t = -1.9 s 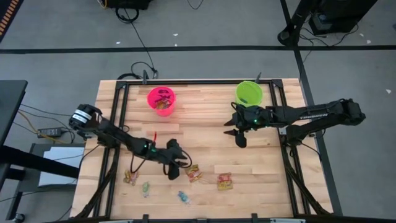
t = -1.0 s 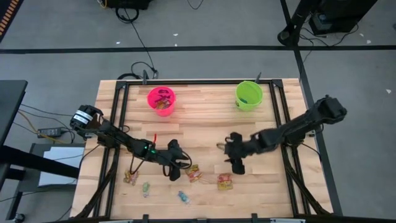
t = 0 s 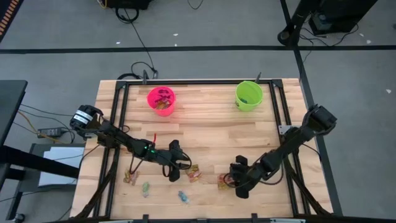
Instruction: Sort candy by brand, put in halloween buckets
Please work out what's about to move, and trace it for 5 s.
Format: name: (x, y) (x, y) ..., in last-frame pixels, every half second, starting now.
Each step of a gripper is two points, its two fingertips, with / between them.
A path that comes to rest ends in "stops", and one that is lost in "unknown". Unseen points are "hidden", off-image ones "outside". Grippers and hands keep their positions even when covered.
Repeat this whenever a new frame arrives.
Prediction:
yellow and red candy packet: (225, 181) (220, 179) (215, 177) (209, 171) (201, 150) (191, 130) (175, 113) (162, 100) (161, 99) (162, 101) (163, 103)
robot's left gripper: (190, 160)/(190, 166) (190, 160)/(191, 166) (190, 160)/(190, 166) (188, 150)/(188, 156) (167, 125)/(171, 130) (156, 119)/(159, 124) (150, 113)/(154, 118) (150, 113)/(154, 118) (150, 113)/(154, 118) (150, 113)/(154, 118) (154, 125)/(156, 130)
robot's right gripper: (229, 184)/(229, 177) (225, 182)/(225, 175) (222, 177)/(222, 177) (212, 173)/(212, 173) (208, 156)/(208, 156) (190, 132)/(190, 131) (168, 111)/(168, 111) (165, 96)/(165, 96) (163, 92)/(163, 92) (162, 96)/(162, 90) (166, 124)/(164, 118)

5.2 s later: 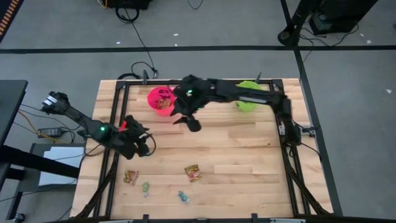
teal wrapped candy: hidden hidden (145, 152) hidden hidden hidden (174, 128) (189, 119) (199, 111) (200, 112) (202, 112)
robot's left gripper: (149, 129)/(152, 134) (143, 145)/(145, 150) (141, 145)/(144, 156) (143, 147)/(144, 157) (147, 150)/(147, 152) (156, 143)/(156, 143) (169, 126)/(169, 126) (189, 113)/(189, 113) (197, 109)/(197, 109) (200, 109)/(200, 109) (205, 111)/(205, 111)
robot's right gripper: (174, 124)/(171, 116) (193, 117)/(190, 107) (197, 122)/(195, 112) (197, 123)/(194, 113) (197, 125)/(194, 115) (197, 124)/(196, 115) (198, 128)/(198, 119) (211, 126)/(210, 117) (206, 119)/(206, 112) (204, 118)/(205, 110) (204, 116)/(204, 113)

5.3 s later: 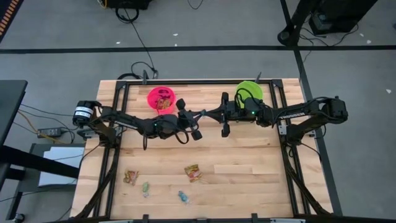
teal wrapped candy: (203, 112) (203, 112) (203, 112) (203, 112) (203, 111) (203, 111) (202, 111) (210, 104) (232, 92) (246, 90) hidden
robot's left gripper: (205, 111)/(205, 112) (203, 113)/(203, 113) (202, 110)/(202, 110) (202, 110)/(202, 110) (203, 109)/(203, 109) (203, 109)/(203, 109) (201, 108)/(204, 112) (197, 110)/(201, 117) (196, 120)/(199, 127) (191, 130)/(194, 137) (175, 137)/(178, 145)
robot's right gripper: (204, 114)/(204, 114) (204, 114)/(204, 114) (204, 116)/(205, 113) (205, 116)/(205, 108) (205, 114)/(206, 107) (205, 111)/(205, 111) (205, 111)/(205, 111) (210, 102)/(210, 102) (234, 92)/(234, 92) (245, 93)/(247, 91) (230, 113)/(231, 107)

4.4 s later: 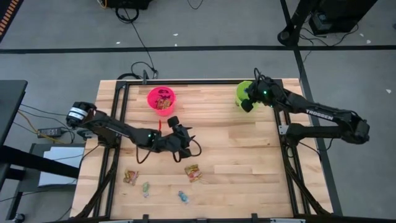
teal wrapped candy: (246, 90) hidden (244, 100) (244, 100) (244, 100) (244, 100) (244, 100) (244, 100) (244, 100) (244, 100) hidden
yellow and red candy packet: (193, 173) (193, 173) (193, 173) (193, 173) (193, 173) (193, 173) (193, 174) (195, 175) (194, 162) (191, 134) (183, 119)
robot's left gripper: (192, 128)/(195, 135) (178, 134)/(181, 142) (170, 144)/(173, 152) (170, 147)/(172, 155) stops
robot's right gripper: (245, 91)/(246, 90) (233, 105)/(236, 100) (217, 141)/(217, 134) (205, 160)/(205, 154) (198, 168)/(198, 162) (195, 171)/(194, 165) (196, 173)/(195, 167) (197, 171)/(197, 171) (195, 160)/(195, 160) (194, 131)/(194, 131) (187, 113)/(187, 113)

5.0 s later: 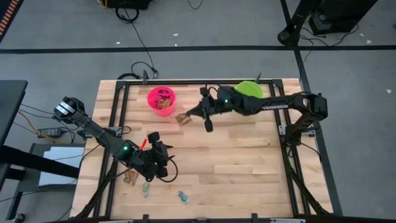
yellow and red candy packet: (183, 119) (171, 103) (163, 93) (162, 103) stops
yellow and red candy packet: (131, 177) (131, 177) (131, 177) (131, 177) (131, 177) hidden hidden hidden hidden hidden (159, 115)
robot's left gripper: (173, 147)/(174, 155) (173, 146)/(176, 154) (173, 146)/(175, 154) (173, 146)/(175, 154) (154, 164)/(154, 172) (130, 176)/(130, 184) (126, 173)/(128, 185) (129, 169)/(130, 181) (130, 175)/(130, 180) (145, 157)/(145, 159) (156, 109)/(158, 110)
robot's right gripper: (187, 113)/(187, 113) (176, 100)/(176, 100) (164, 89)/(164, 89) (165, 93)/(164, 88) (177, 106)/(175, 99) (191, 112)/(189, 104) (195, 114)/(194, 106) (196, 114)/(194, 106) (194, 112)/(193, 104) (197, 114)/(195, 106) (206, 109)/(205, 101)

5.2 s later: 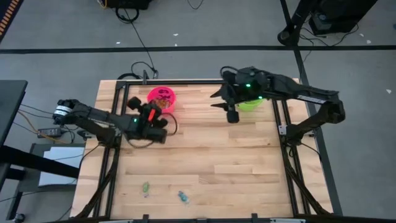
robot's left gripper: (153, 100)/(155, 101) (163, 89)/(164, 90) (161, 93)/(162, 94) (161, 92)/(167, 98) (171, 85)/(177, 93) (168, 72)/(176, 81) (169, 67)/(176, 73) (170, 70)/(177, 76) (176, 92)/(178, 102) (168, 102)/(168, 112) (167, 101)/(166, 111)
robot's right gripper: (211, 106)/(211, 98) (236, 105)/(237, 97) (243, 107)/(243, 99) (242, 106)/(243, 98) (234, 103)/(235, 95) (231, 83)/(234, 76) (228, 95)/(228, 90) (206, 108)/(206, 104) (186, 141)/(188, 137) (187, 180)/(187, 175) (188, 199)/(190, 194)

